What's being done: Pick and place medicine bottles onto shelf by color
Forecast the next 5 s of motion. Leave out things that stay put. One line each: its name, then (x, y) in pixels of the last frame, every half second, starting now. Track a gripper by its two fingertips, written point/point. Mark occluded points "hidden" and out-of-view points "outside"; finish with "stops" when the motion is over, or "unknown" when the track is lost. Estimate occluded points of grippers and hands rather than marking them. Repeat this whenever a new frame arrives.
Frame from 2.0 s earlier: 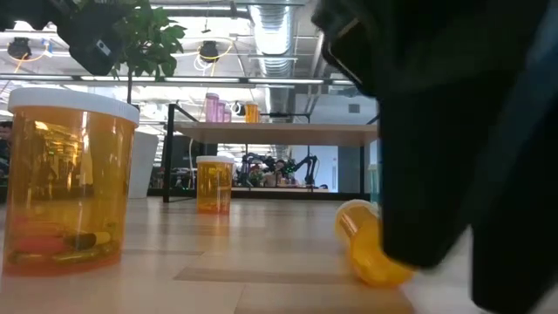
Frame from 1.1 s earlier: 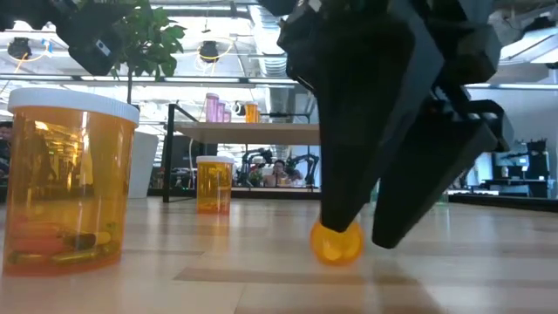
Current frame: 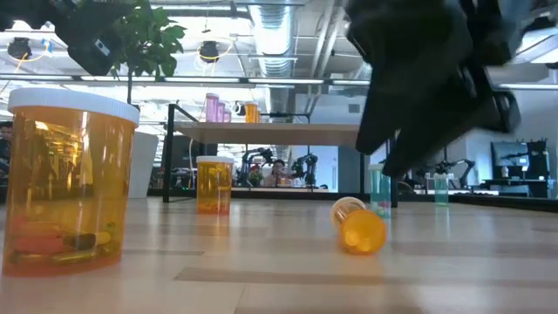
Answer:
orange medicine bottle: (358, 226) (349, 226) (349, 224) (336, 175) (306, 79) (240, 13) (246, 47) (249, 83) (251, 102) (247, 107) (243, 108)
robot's right gripper: (363, 154)/(391, 178) (340, 172)/(369, 204) (328, 211)/(363, 229) (346, 242)/(370, 248) (291, 85)/(305, 103) (230, 5)/(239, 22) (239, 42)/(245, 49) (243, 85)/(249, 90) (245, 96)/(251, 101) (245, 102)/(253, 108) (235, 108)/(244, 113)

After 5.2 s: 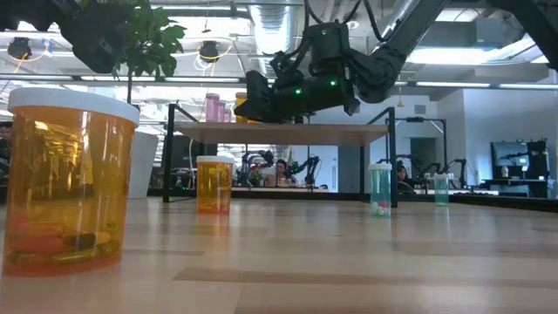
robot's right gripper: (236, 112)/(245, 117) (238, 113)/(247, 117) (238, 112)/(247, 116) (241, 107)/(250, 111) (241, 112)/(250, 116) (242, 111)/(255, 117) (258, 103)/(271, 108) (267, 61)/(276, 73) (357, 62)/(354, 84) (416, 100)/(424, 108) (431, 125)/(449, 131)

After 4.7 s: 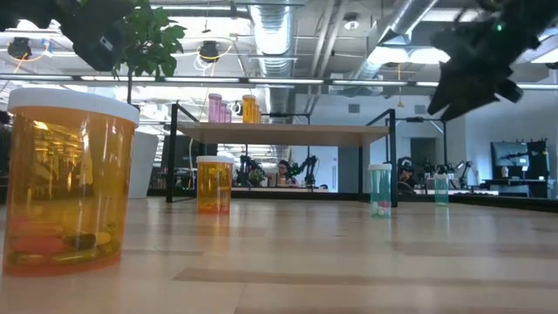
teal medicine bottle: (441, 189) (441, 189) (441, 189) (442, 189) (440, 189) (446, 189) (447, 189) (443, 175) (416, 107) (364, 71) (317, 74)
robot's left gripper: (131, 17)/outside (134, 19)/outside (133, 21)/outside (133, 23)/outside (133, 23)/outside (133, 23)/outside (133, 23)/outside (133, 24)/outside (135, 25)/outside stops
robot's right gripper: (426, 112)/(439, 119) (430, 134)/(451, 138) (422, 155)/(443, 157) (423, 170)/(444, 172) (427, 169)/(448, 171) (425, 178)/(446, 179) (428, 182)/(445, 182) (428, 173)/(440, 174) (408, 98)/(418, 104) (360, 58)/(369, 65) (309, 61)/(317, 66)

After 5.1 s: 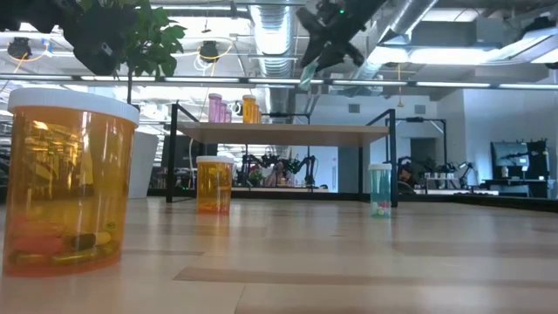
teal medicine bottle: (308, 76) (296, 108) (302, 114) (305, 115) (304, 115) (303, 115) (303, 116) (304, 120) stops
robot's right gripper: (302, 65)/(310, 70) (289, 99)/(298, 102) (293, 107)/(302, 110) (295, 108)/(304, 110) (295, 108)/(304, 111) (293, 107)/(302, 110) (292, 107)/(301, 110) (291, 107)/(302, 111) (310, 103)/(323, 107) (311, 94)/(324, 99) (316, 85)/(329, 91)

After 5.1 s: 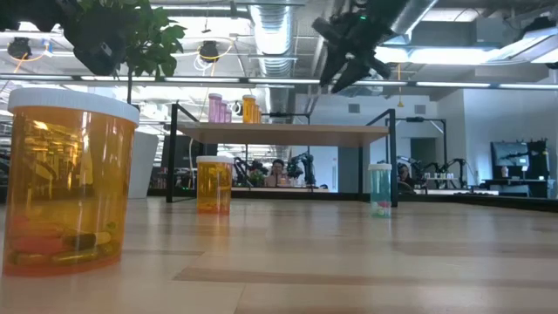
teal medicine bottle: (305, 123) (305, 123) (305, 123) (305, 123) (305, 123) (305, 123) (310, 123) (314, 123) (316, 123) stops
robot's left gripper: (138, 25)/outside (166, 10)/outside (177, 26)/outside (176, 26)/outside (176, 27)/outside (175, 29)/(158, 2) (175, 29)/(158, 2) (175, 29)/(158, 2) (173, 27)/outside stops
robot's right gripper: (319, 86)/(331, 92) (327, 65)/(339, 77) (324, 80)/(339, 96) (297, 91)/(317, 104) (301, 121)/(324, 126) (303, 124)/(326, 128) (301, 125)/(322, 129) (304, 104)/(328, 110) (319, 107)/(346, 113) (310, 107)/(338, 115) (306, 125)/(335, 131)

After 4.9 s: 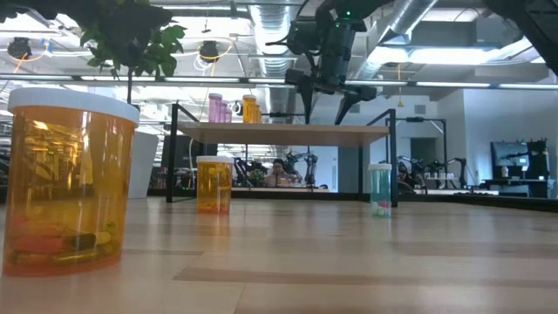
teal medicine bottle: (320, 125) (320, 125) (322, 125) (303, 111) (293, 102) (295, 95) (294, 107) (296, 111) stops
robot's right gripper: (307, 125)/(335, 131) (308, 125)/(334, 131) (314, 127)/(327, 130) (291, 110)/(300, 112) (282, 98)/(291, 100) (281, 85)/(288, 88) (285, 92)/(293, 95) (289, 100)/(296, 104) (290, 102)/(298, 106) (290, 105)/(299, 109) (292, 108)/(300, 111)

